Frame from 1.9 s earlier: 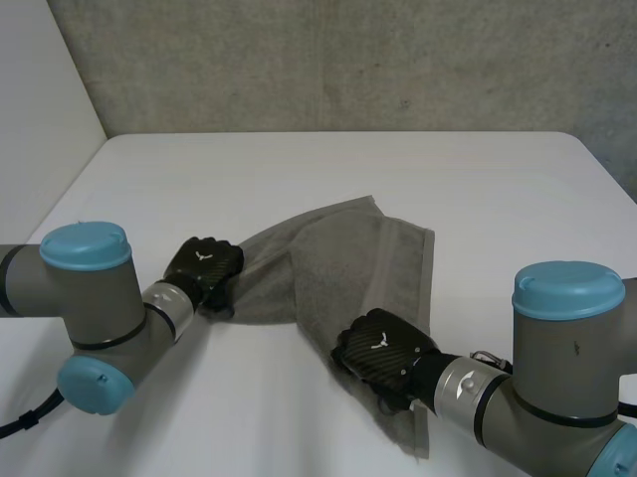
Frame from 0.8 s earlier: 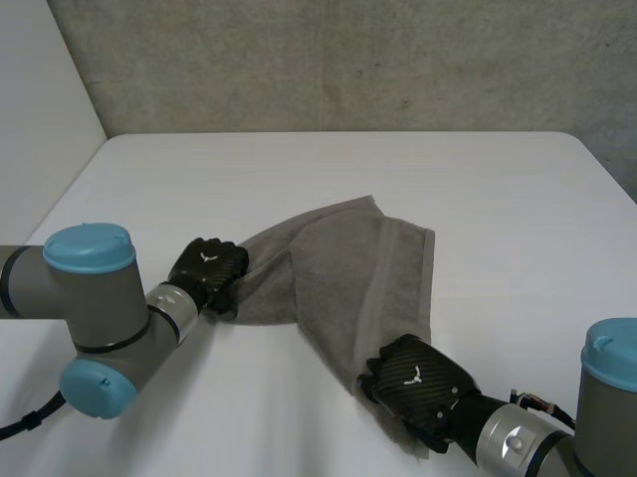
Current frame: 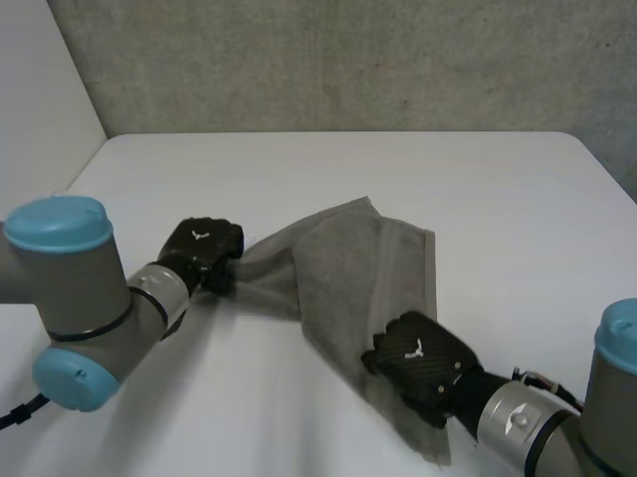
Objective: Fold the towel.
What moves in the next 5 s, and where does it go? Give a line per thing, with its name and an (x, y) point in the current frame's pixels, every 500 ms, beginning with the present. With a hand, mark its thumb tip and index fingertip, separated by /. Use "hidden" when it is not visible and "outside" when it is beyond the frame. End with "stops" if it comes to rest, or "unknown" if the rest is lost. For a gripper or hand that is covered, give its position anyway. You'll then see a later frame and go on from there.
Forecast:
gray towel: (354, 296) (341, 308) (338, 311) (334, 314) (331, 307) (327, 256) (309, 210) (257, 204) (294, 262) (306, 253) (317, 244)
left robot hand: (228, 285)/(233, 269) (252, 256)/(248, 238) (229, 270)/(226, 252) (207, 283)/(204, 266) (180, 280)/(177, 263) (133, 212)/(134, 194) (98, 156)/(102, 138) (118, 182)/(122, 169) (144, 310)/(149, 289) (111, 228)/(120, 206) (78, 145)/(92, 123)
right robot hand: (410, 405)/(367, 370) (459, 320)/(392, 227) (436, 284)/(388, 218) (413, 249)/(384, 210) (404, 208)/(390, 191) (451, 147)/(434, 129) (478, 112)/(459, 95) (448, 190)/(426, 173) (500, 252)/(478, 233) (542, 207)/(521, 188) (584, 162)/(565, 143)

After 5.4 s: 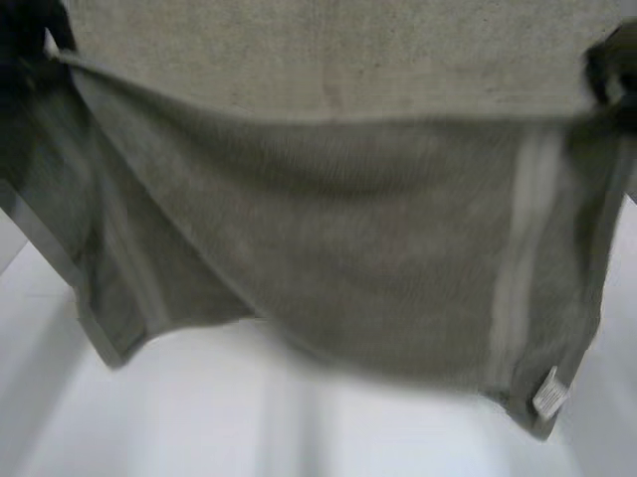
gray towel: (326, 236) (294, 143) (292, 157) (311, 195) (333, 226) (355, 258) (347, 263) (341, 266) (358, 267) (377, 269) (354, 270)
left robot hand: (52, 79)/(70, 57) outside (177, 197)/(187, 184) (188, 203)/(198, 189) (202, 211)/(211, 196) (216, 219)/(224, 203) (195, 252)/(209, 208) (169, 275)/(188, 213) (146, 282)/(167, 217) (144, 282)/(163, 215) (147, 278)/(165, 210)
right robot hand: (618, 126)/(600, 107) outside (475, 179)/(449, 163) (483, 185)/(462, 169) (494, 194)/(478, 176) (505, 202)/(495, 184) (507, 247)/(478, 193) (513, 288)/(481, 230) (550, 301)/(530, 272) (582, 260)/(566, 237) (512, 220)/(494, 196)

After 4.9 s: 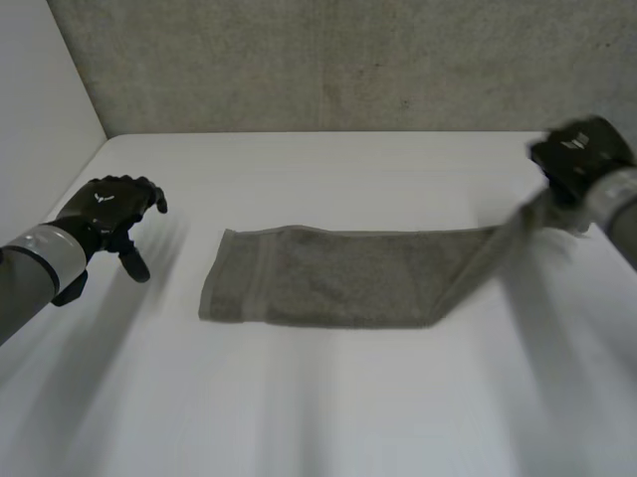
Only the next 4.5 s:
gray towel: (363, 269) (315, 274) (315, 274) (326, 278) (368, 293) (350, 299) (347, 303) (340, 304) (332, 303) (340, 302)
left robot hand: (144, 279)/(163, 212) (156, 273)/(171, 205) (208, 291)/(231, 221) (214, 296)/(237, 227) (214, 290)/(236, 218) (235, 265)/(253, 191) (296, 298)/(317, 226) (286, 331)/(298, 264) (254, 300)/(268, 229) (221, 202)/(220, 114)
right robot hand: (560, 205)/(545, 184) (317, 283)/(289, 245) (415, 318)/(380, 260) (418, 322)/(396, 288) (453, 324)/(428, 292) (346, 354)/(312, 317) (425, 300)/(390, 215) (386, 336)/(349, 260) (384, 311)/(353, 227) (456, 201)/(449, 95)

